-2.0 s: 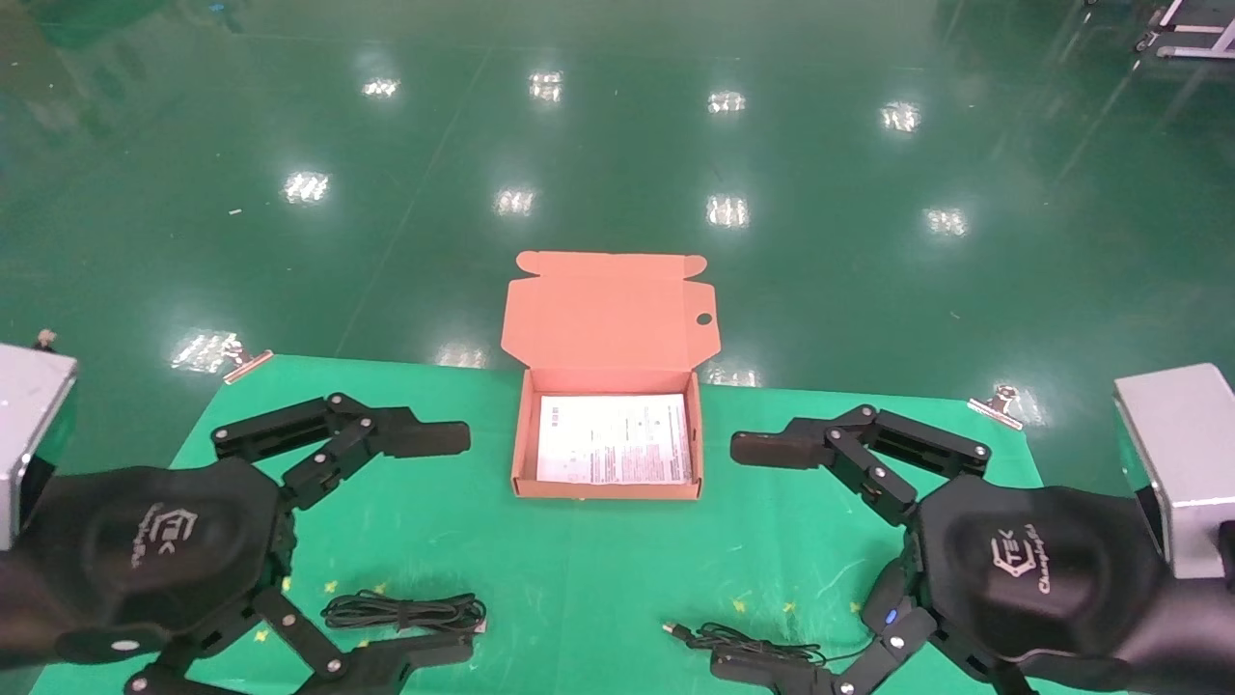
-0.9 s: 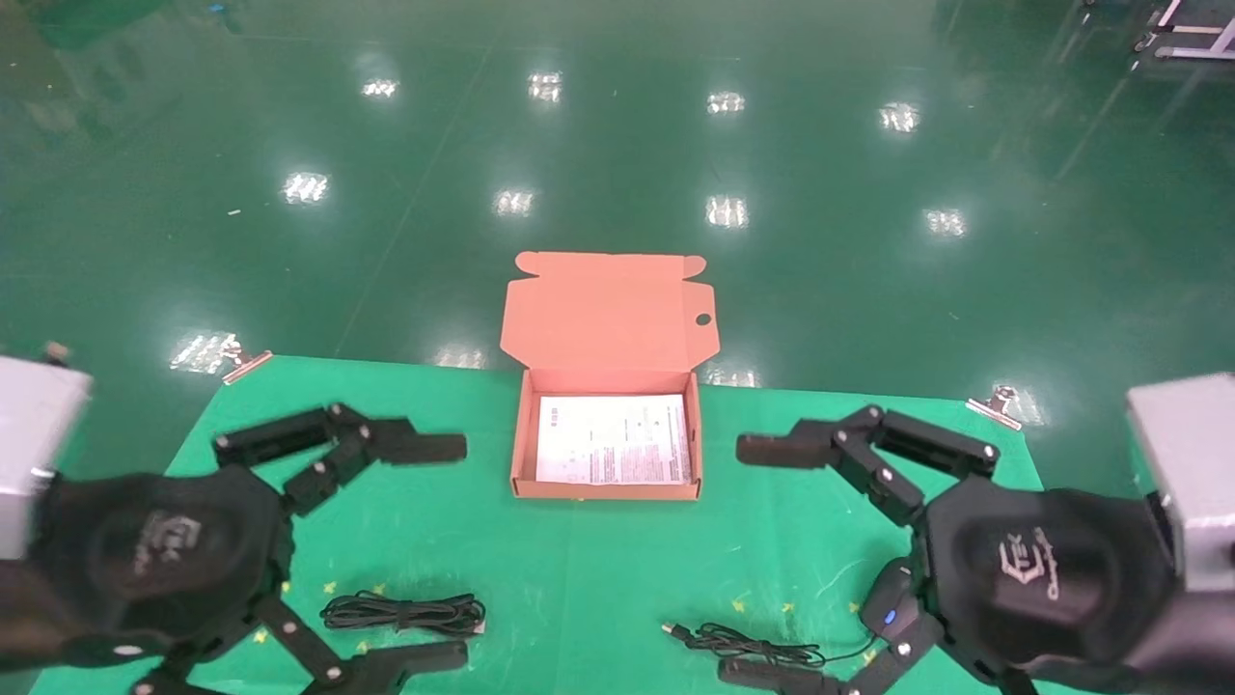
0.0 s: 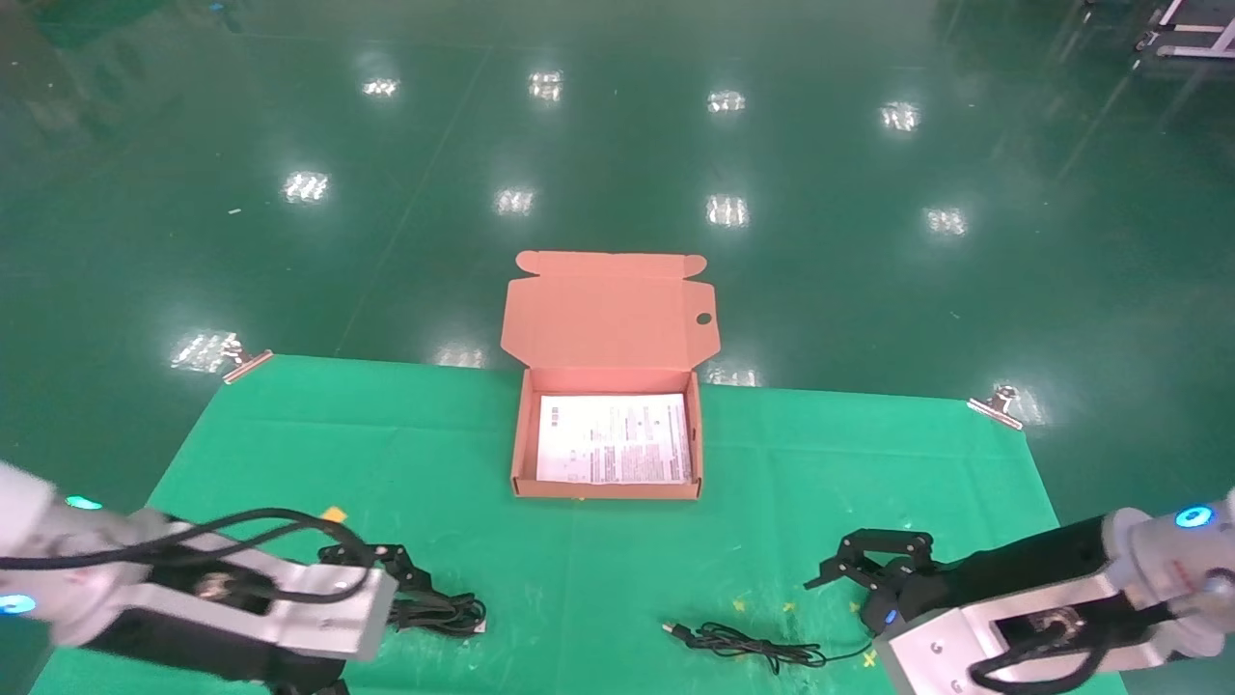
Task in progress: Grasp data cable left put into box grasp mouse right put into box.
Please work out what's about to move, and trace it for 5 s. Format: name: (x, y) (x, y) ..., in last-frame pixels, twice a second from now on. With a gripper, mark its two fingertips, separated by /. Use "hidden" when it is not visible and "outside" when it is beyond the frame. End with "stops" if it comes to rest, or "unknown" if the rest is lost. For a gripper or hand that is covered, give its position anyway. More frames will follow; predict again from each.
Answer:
black coiled data cable: (403, 612) (403, 612) (403, 612) (403, 612) (403, 612) (403, 612) (405, 614) (409, 616) (407, 614) (399, 469) (427, 358)
black wired mouse: (893, 597) (893, 597) (893, 597) hidden hidden hidden hidden hidden (890, 600) (764, 456) (679, 340)
robot's left gripper: outside/(435, 624) outside/(403, 609) (400, 676)/(410, 594) (408, 665)/(411, 588) (400, 664)/(402, 589) (401, 660)/(403, 591) (405, 651)/(406, 603) (408, 637)/(409, 618) (405, 610)/(405, 600) (404, 478)/(404, 469) (441, 343)/(440, 334)
robot's right gripper: outside/(817, 610) outside/(823, 617) outside/(799, 614) (800, 686)/(773, 605) (796, 683)/(769, 605) (798, 683)/(772, 607) (792, 675)/(771, 615) (783, 659)/(774, 632) (790, 591)/(788, 584) (772, 388)/(772, 383) (658, 219)/(658, 214)

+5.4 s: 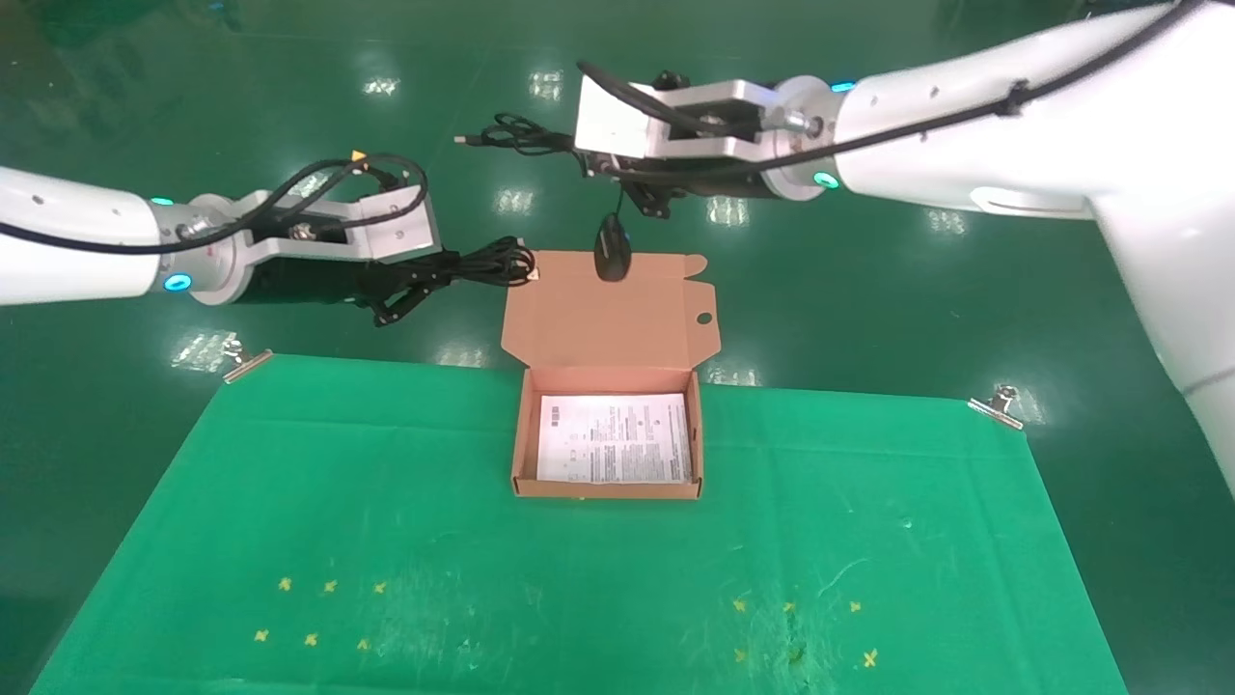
black coiled data cable: (450, 268) (413, 290) (322, 349) (313, 353) (315, 354) (348, 358) (476, 370) (577, 388) (596, 403) (590, 429) (592, 419)
black wired mouse: (612, 247) (637, 309) (616, 363) (592, 417) (575, 461) (577, 458) (590, 461) stops
robot's left gripper: (447, 291)/(445, 282) (401, 307)/(399, 298) (317, 359)/(314, 351) (303, 371)/(300, 362) (302, 371)/(300, 363) (340, 376)/(338, 368) (474, 379)/(473, 371) (577, 394)/(577, 386) (595, 409)/(594, 401) (579, 385)/(578, 368) (542, 315)/(532, 269)
robot's right gripper: (601, 168)/(602, 162) (590, 196)/(590, 190) (582, 276)/(582, 271) (567, 362)/(567, 357) (604, 406)/(605, 402) (617, 401)/(619, 395) (677, 361)/(685, 339) (766, 382)/(782, 325) (778, 398)/(798, 323) (786, 380)/(805, 301) (813, 349)/(828, 267)

